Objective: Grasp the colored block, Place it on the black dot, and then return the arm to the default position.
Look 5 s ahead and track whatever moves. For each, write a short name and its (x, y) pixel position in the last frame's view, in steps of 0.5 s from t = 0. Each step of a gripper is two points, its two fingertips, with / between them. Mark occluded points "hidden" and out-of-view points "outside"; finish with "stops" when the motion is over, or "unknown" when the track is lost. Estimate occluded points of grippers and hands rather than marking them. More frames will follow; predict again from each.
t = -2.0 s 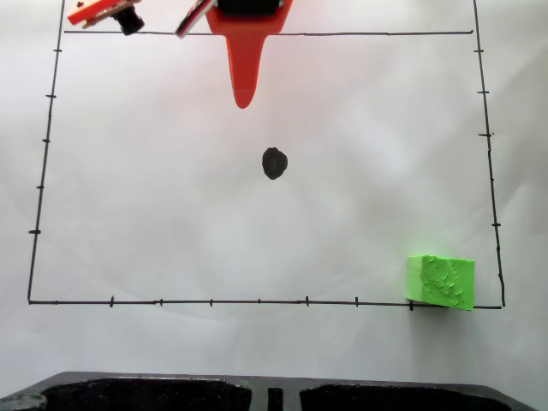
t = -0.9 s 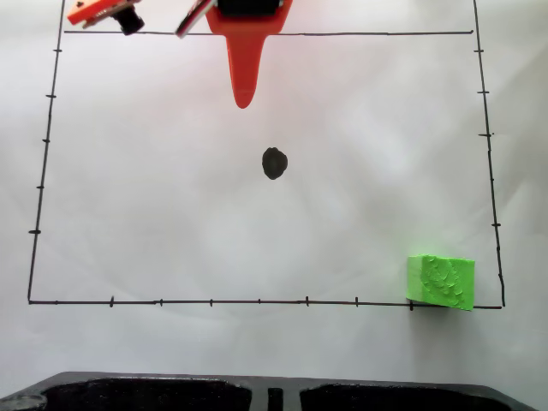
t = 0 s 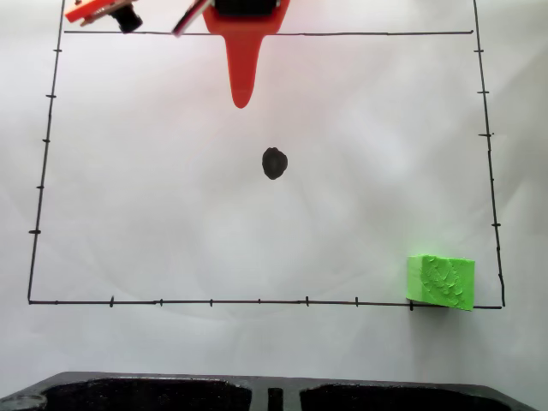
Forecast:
gripper: (242, 117)/(242, 117) (247, 118)/(247, 118) (247, 110)/(247, 110) (252, 91)/(252, 91) (290, 128)/(290, 128) (345, 200)/(345, 202) (417, 258)/(417, 269) (437, 271)/(435, 293) (466, 256)/(457, 318) (451, 242)/(432, 315) (440, 252)/(425, 319)

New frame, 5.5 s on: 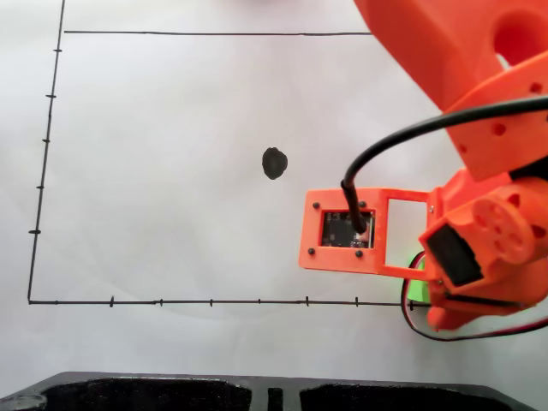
green block: (441, 282) (409, 249) (377, 216) (337, 179) (282, 144) (267, 144) (270, 157) (271, 165) stops
gripper: (440, 260)/(432, 309) (447, 264)/(442, 292) (431, 248)/(429, 279) (334, 158)/(330, 189) (273, 120)/(273, 149) (264, 121)/(261, 149) (270, 137)/(266, 166) (269, 128)/(263, 202) (270, 90)/(266, 163) (253, 61)/(253, 70) (228, 71)/(228, 72)

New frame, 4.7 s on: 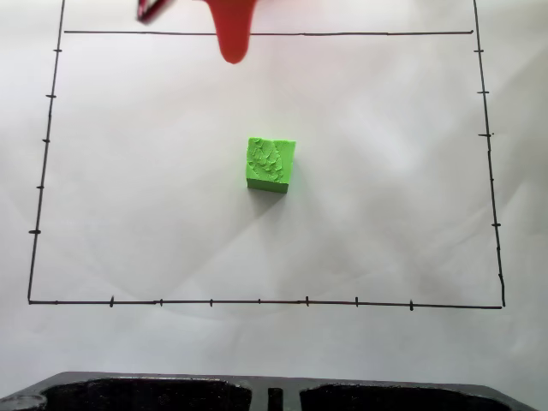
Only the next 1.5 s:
gripper: (237, 60)/(237, 60) (230, 83)/(230, 83) (231, 91)/(231, 91) (232, 93)/(232, 93)

